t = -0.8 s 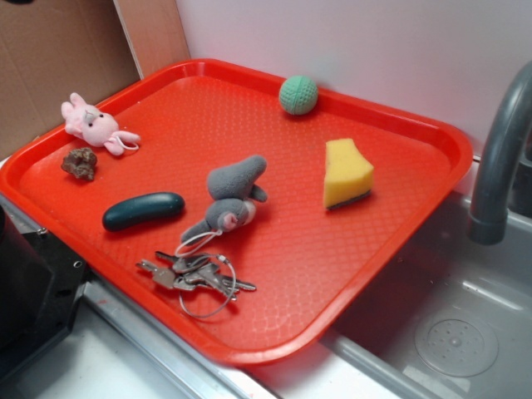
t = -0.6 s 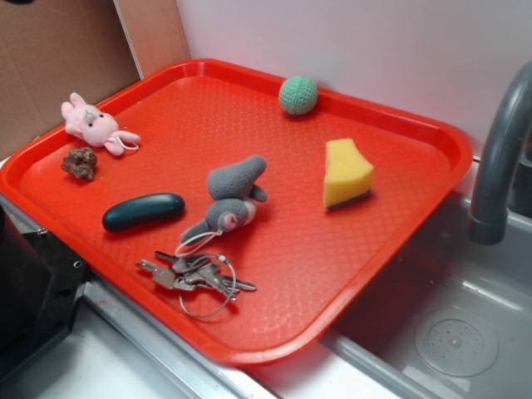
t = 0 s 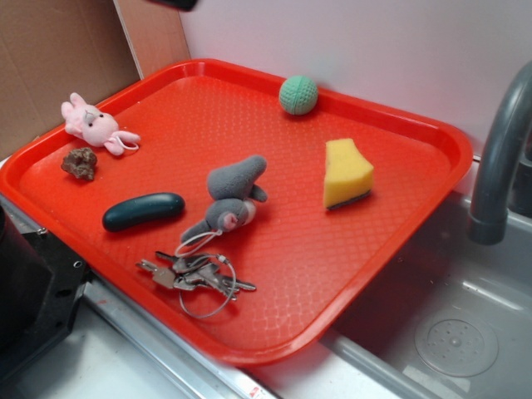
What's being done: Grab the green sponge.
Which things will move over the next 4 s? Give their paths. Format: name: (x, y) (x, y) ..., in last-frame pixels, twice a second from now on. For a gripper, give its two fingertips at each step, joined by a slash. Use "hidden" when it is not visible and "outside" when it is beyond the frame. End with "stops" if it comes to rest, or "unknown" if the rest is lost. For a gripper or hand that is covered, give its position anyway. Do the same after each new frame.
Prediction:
yellow sponge with green scouring pad: (347, 174) (347, 174) (347, 174) (347, 174) (350, 172) (349, 156) (311, 67) (147, 47) (48, 36)
robot's right gripper: outside (174, 19)/(259, 18) (195, 50)/(278, 47) (260, 126)/(334, 118) (305, 159)/(376, 157) (330, 166)/(384, 165) (299, 59)/(334, 60) (134, 31)/(164, 32) (74, 32)/(104, 35)

